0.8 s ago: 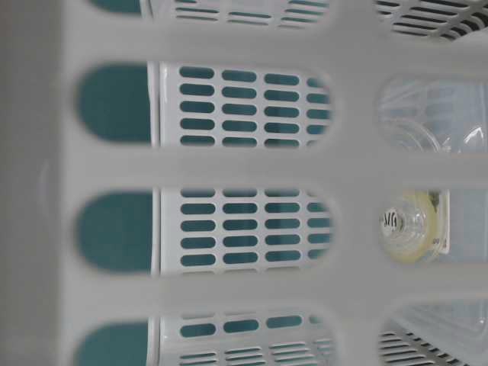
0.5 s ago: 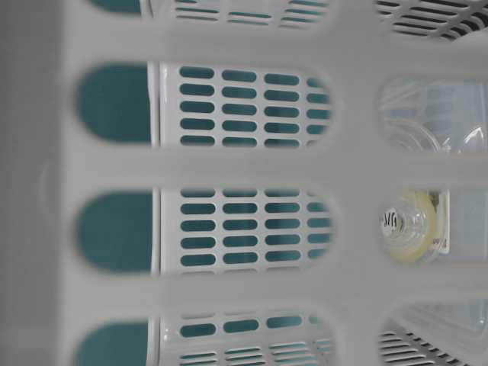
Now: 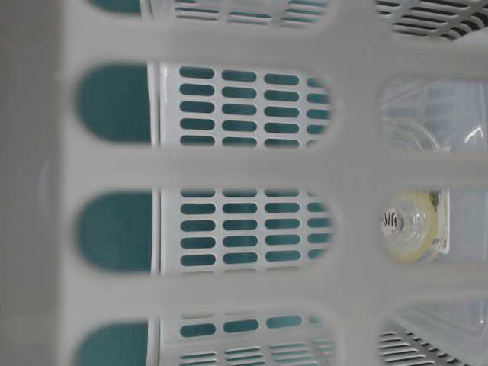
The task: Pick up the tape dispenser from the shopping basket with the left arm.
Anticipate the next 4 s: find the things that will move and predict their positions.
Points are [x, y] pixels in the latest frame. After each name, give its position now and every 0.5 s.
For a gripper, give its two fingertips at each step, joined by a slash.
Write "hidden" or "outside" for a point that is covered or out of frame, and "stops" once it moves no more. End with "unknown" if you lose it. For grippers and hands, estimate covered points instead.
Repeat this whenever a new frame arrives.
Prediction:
clear tape dispenser with yellowish tape: [412, 192] [412, 192] [408, 192] [312, 183] [216, 175] hidden hidden hidden hidden
black robot gripper: outside [169, 257]/[176, 267] [242, 209]/[253, 231] [226, 203]/[228, 218] [210, 197]/[203, 206] outside outside outside outside

